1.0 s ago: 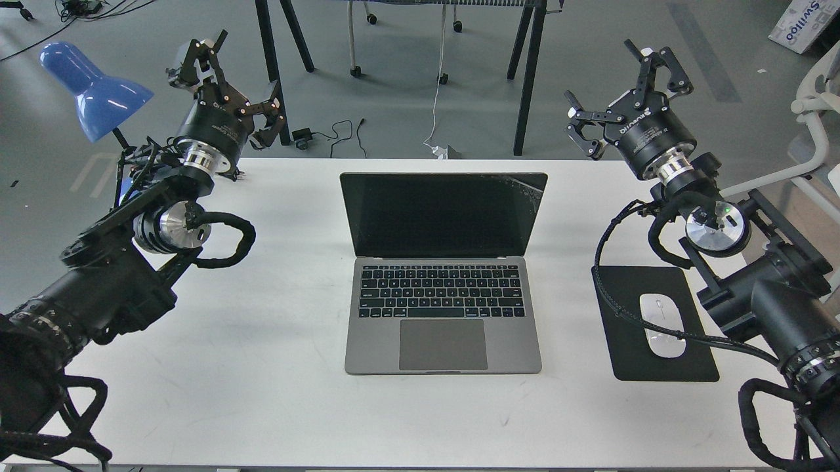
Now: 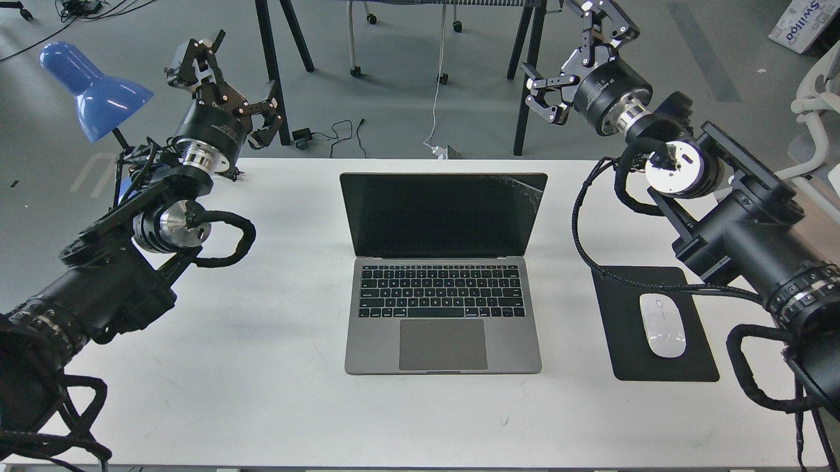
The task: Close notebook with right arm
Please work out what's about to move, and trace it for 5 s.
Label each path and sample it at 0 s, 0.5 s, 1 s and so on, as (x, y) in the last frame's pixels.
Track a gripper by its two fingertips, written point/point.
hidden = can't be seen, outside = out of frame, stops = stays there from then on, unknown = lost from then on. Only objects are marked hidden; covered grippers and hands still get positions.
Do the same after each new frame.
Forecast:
grey laptop: (444, 271) (444, 271) (444, 271) (444, 272) (444, 282) (444, 303) (444, 314) stops
robot's right gripper: (565, 2)/(524, 62) (512, 15)/(498, 76) (507, 49)/(504, 105) (486, 77)/(493, 128) (456, 100)/(465, 151) (439, 171)/(456, 217) (436, 251)/(465, 287) (443, 298)/(479, 323) (439, 278)/(474, 304) (511, 73)/(519, 125) outside/(564, 47)

